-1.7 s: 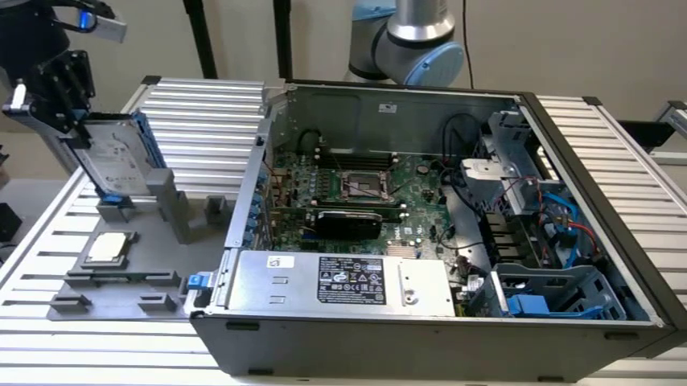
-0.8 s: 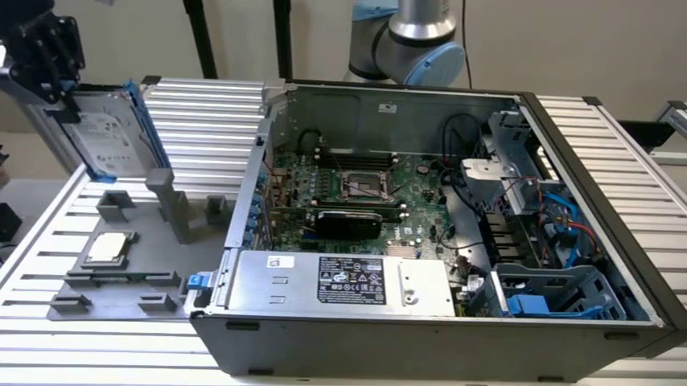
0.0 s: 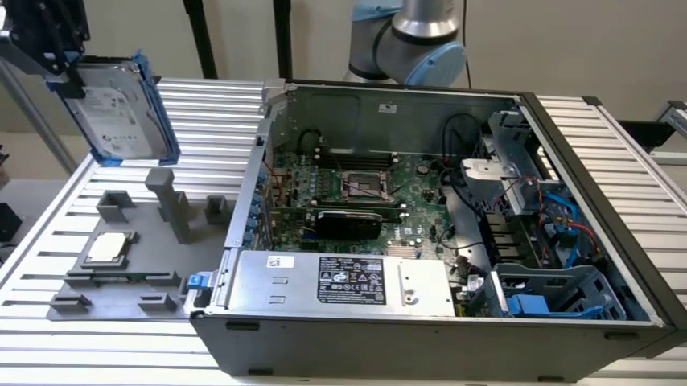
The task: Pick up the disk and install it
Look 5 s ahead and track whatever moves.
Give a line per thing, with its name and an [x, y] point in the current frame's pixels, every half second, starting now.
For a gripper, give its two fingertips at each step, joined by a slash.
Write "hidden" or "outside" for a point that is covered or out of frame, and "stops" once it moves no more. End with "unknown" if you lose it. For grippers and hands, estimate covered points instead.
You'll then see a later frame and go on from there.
hard disk in blue caddy: [116, 109] [128, 96] [141, 82] [153, 68] [166, 55] [183, 50] [204, 51] [225, 51] [246, 52] [269, 55] [293, 58]
gripper: [90, 93]/[90, 93] [105, 77]/[105, 77] [121, 61]/[121, 61] [137, 44]/[137, 44] [155, 27]/[155, 27] [177, 19]/[177, 19] [201, 23]/[201, 23] [225, 27]/[225, 27] [250, 32]/[250, 32] [275, 37]/[275, 37] [300, 42]/[300, 42]

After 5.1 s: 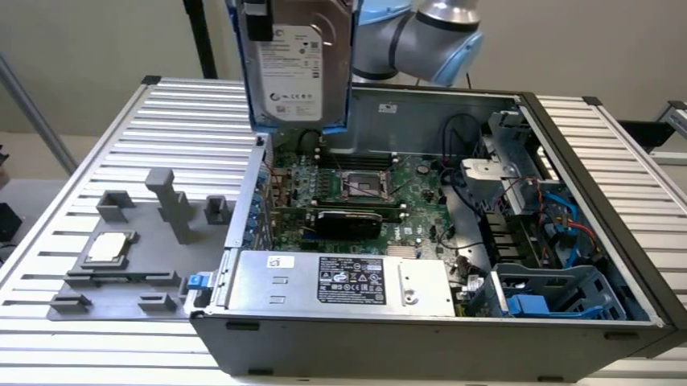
hard disk in blue caddy: [297, 59] [321, 63] [345, 69] [369, 74] [393, 80] [416, 87] [439, 93] [462, 102] [484, 113] [506, 124] [528, 135]
gripper: [305, 43]/[305, 43] [330, 48]/[330, 48] [356, 54]/[356, 54] [381, 59]/[381, 59] [407, 66]/[407, 66] [432, 73]/[432, 73] [454, 84]/[454, 84] [476, 95]/[476, 95] [497, 107]/[497, 107] [518, 121]/[518, 121] [540, 136]/[540, 136]

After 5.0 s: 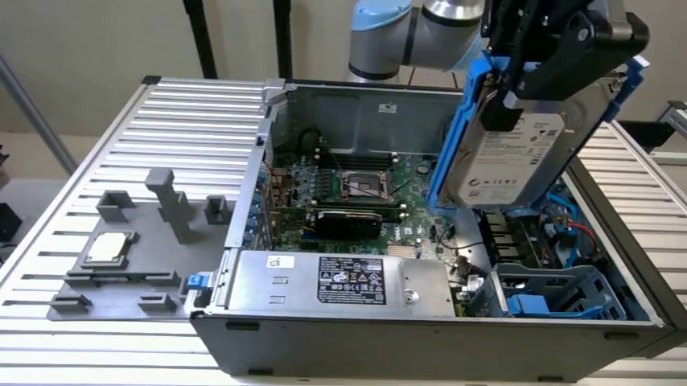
hard disk in blue caddy: [528, 135] [544, 150] [560, 165] [576, 180] [592, 194] [598, 200] [602, 203] [606, 206] [608, 209] [605, 212] [603, 216]
gripper: [540, 136]/[540, 136] [562, 152]/[562, 152] [585, 169]/[585, 169] [609, 183]/[609, 183] [632, 194]/[632, 194] [649, 204]/[649, 204] [649, 204]/[649, 204] [649, 204]/[649, 204] [648, 205]/[648, 205] [641, 208]/[641, 208] [635, 214]/[635, 214]

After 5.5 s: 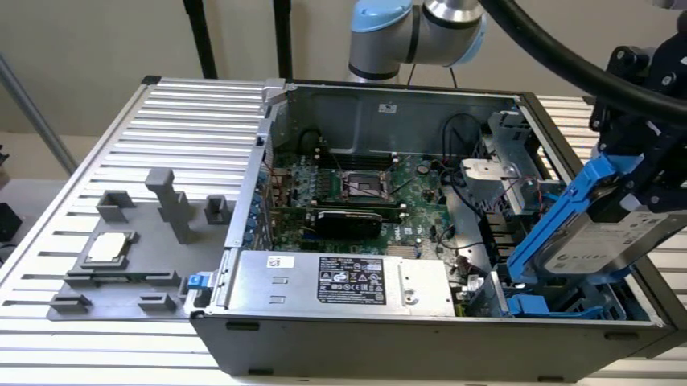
hard disk in blue caddy: [600, 220] [597, 223] [595, 227] [591, 230] [586, 235] [580, 242] [574, 248] [569, 254] [565, 259] [560, 265] [555, 270]
gripper: [631, 216]/[631, 216] [628, 219]/[628, 219] [625, 222]/[625, 222] [621, 225]/[621, 225] [617, 229]/[617, 229] [611, 234]/[611, 234] [604, 240]/[604, 240] [598, 245]/[598, 245] [592, 250]/[592, 250] [586, 255]/[586, 255] [580, 258]/[580, 258]

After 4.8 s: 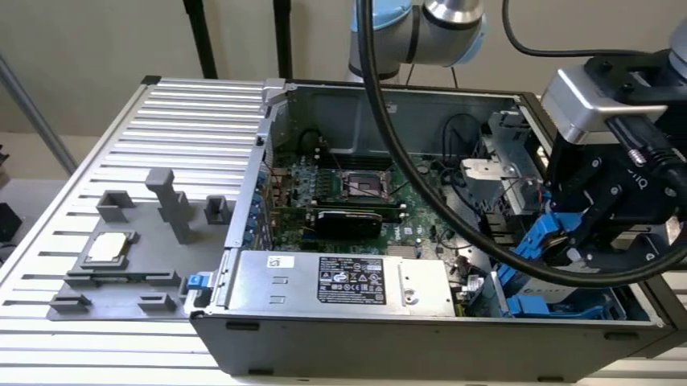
hard disk in blue caddy: [557, 268] [553, 272] [550, 275] [549, 276] [547, 278] [542, 286] [536, 303] stops
gripper: [582, 257]/[582, 257] [576, 259]/[576, 259] [571, 262]/[571, 262] [568, 265]/[568, 265] [567, 265]/[567, 265] [554, 223]/[600, 300] [554, 223]/[601, 300] [559, 222]/[607, 300] stops

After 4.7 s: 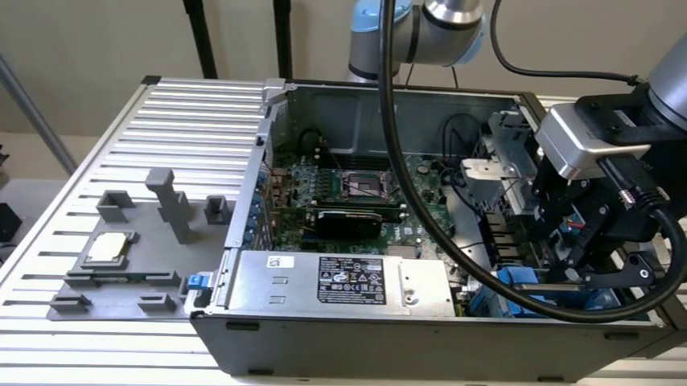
gripper: [559, 222]/[607, 300] [573, 265]/[573, 265] [573, 265]/[573, 265] [573, 265]/[573, 265] [573, 265]/[573, 265] [580, 260]/[580, 260] [603, 249]/[603, 249] [627, 247]/[627, 247] [643, 246]/[643, 246] [638, 248]/[638, 248] [631, 252]/[631, 252]

